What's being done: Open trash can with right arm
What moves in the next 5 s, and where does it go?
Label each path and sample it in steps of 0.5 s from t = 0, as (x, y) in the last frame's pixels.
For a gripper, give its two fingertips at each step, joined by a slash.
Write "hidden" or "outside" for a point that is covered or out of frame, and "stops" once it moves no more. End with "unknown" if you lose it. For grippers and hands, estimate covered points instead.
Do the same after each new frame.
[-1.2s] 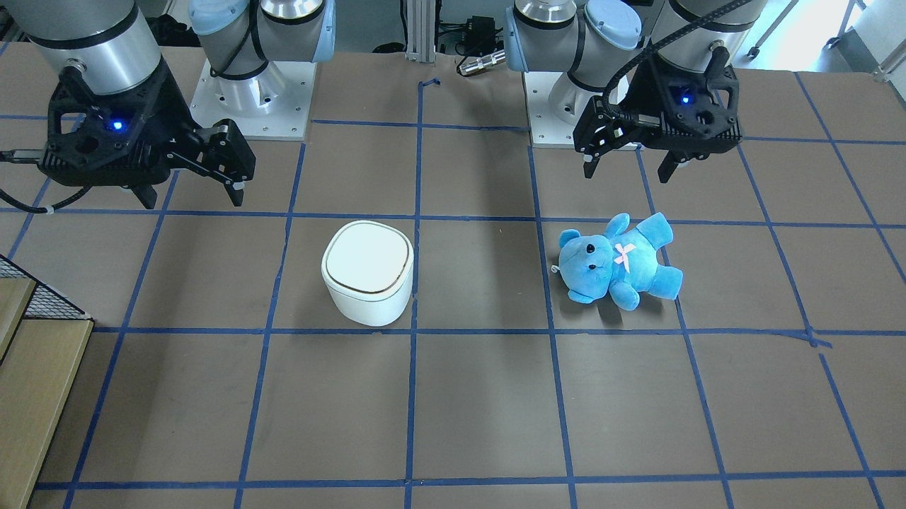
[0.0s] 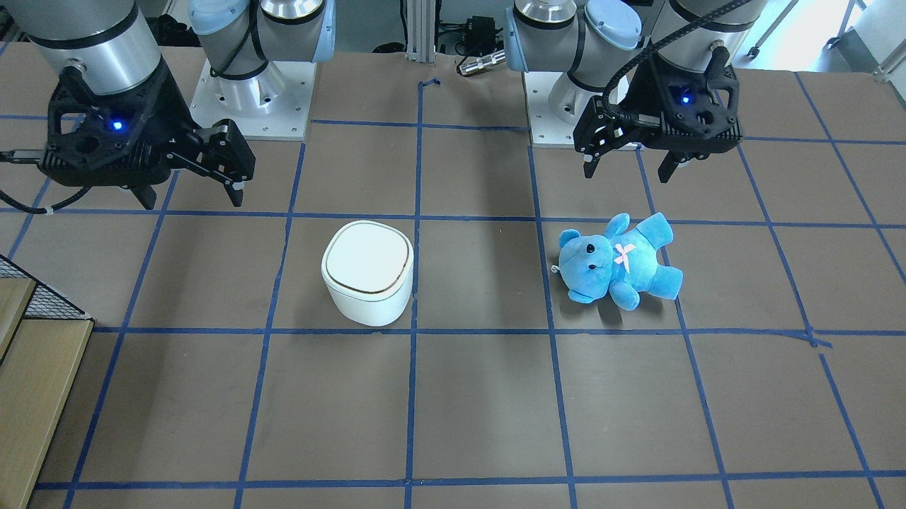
robot's right gripper: (253, 201)/(177, 203) (259, 201)/(184, 202) (340, 203)/(282, 203) (358, 223)/(355, 223) (361, 249)/(361, 249) (361, 247)/(361, 247) (361, 244)/(361, 244) (361, 247)/(361, 247) (360, 248)/(360, 248) (351, 232)/(351, 232) (327, 220)/(290, 221)

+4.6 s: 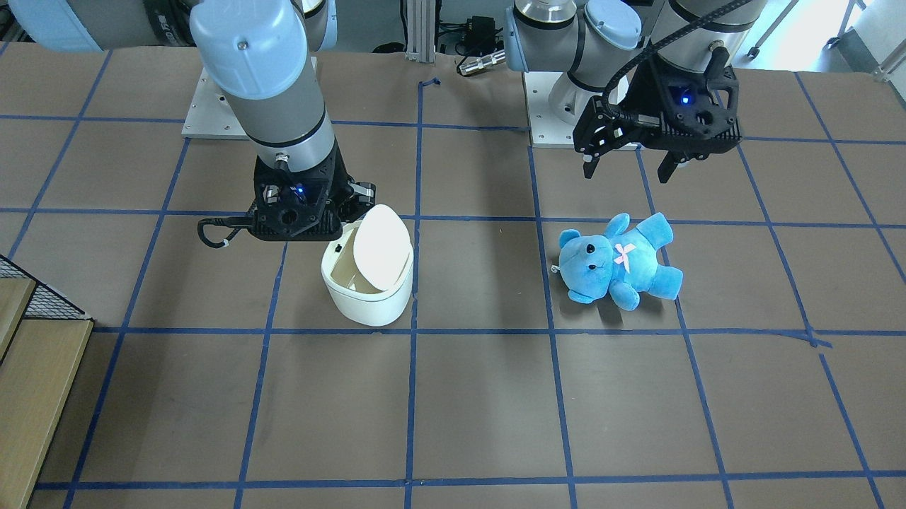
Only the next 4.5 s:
robot's right gripper: (346, 229)/(346, 229) (318, 219)/(271, 222) (270, 212)/(198, 223) (255, 179)/(182, 187) (254, 178)/(181, 184) (254, 192)/(181, 201) stops

